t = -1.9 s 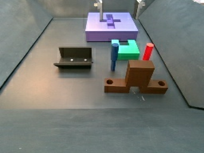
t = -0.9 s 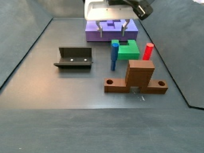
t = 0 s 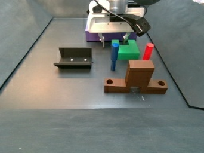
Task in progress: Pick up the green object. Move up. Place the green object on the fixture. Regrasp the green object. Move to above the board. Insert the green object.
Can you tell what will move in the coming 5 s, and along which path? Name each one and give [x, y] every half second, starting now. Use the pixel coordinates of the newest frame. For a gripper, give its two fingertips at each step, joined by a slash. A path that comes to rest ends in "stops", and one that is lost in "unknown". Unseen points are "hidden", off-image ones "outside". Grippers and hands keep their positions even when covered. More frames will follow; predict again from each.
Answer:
green U-shaped block: [125, 50] [124, 50] [125, 50] [124, 50] [123, 43] [122, 39] [117, 35] [109, 28] [101, 20] [92, 13] [83, 15]
gripper: [103, 45]/[122, 45] [109, 46]/[117, 46] [109, 46]/[117, 46] [108, 46]/[117, 46] [106, 42]/[115, 42] [107, 35]/[116, 35] [100, 29]/[110, 30] [93, 20]/[103, 20] [82, 3]/[93, 3] [74, 0]/outside [67, 2]/[78, 3]

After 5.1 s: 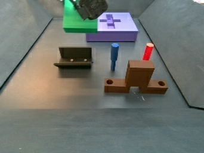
green U-shaped block: [81, 16] [73, 25] [75, 35] [77, 42] [76, 46] [76, 48] [76, 51] stops
gripper: [65, 4]/[76, 5] [56, 14]/[67, 15] [61, 24]/[72, 25] [61, 28]/[72, 29] [60, 34]/[71, 34] [59, 37]/[70, 38] [53, 36]/[76, 38] [44, 20]/[70, 23] [51, 22]/[77, 26] [51, 22]/[76, 26] [38, 14]/[65, 19]

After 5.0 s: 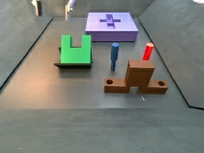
green U-shaped block: [76, 50] [76, 50] [76, 50] [76, 50] [76, 50] [76, 50] [76, 50] [76, 50] [74, 49] [73, 47] [72, 45]
gripper: [38, 14]/[65, 19] [37, 19]/[65, 24] [44, 34]/[71, 37] [48, 36]/[74, 38] [52, 39]/[76, 38] [50, 42]/[74, 42] [51, 42]/[75, 43] [53, 45]/[76, 45] [59, 43]/[69, 43] [57, 41]/[67, 41] [57, 40]/[68, 40]

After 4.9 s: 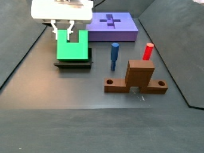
green U-shaped block: [72, 46] [71, 42] hidden hidden hidden hidden hidden hidden [108, 1] [105, 3] [105, 6]
gripper: [57, 40]/[68, 40] [55, 36]/[66, 36] outside outside outside outside outside outside outside outside outside

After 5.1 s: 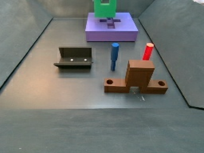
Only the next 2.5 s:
green U-shaped block: [105, 7] [105, 9] [107, 10] [111, 11] [110, 12] [110, 16]
gripper: outside [92, 4]/[100, 4] [94, 4]/[102, 4] [99, 4]/[106, 4] [98, 7]/[105, 7] [98, 13]/[105, 13]

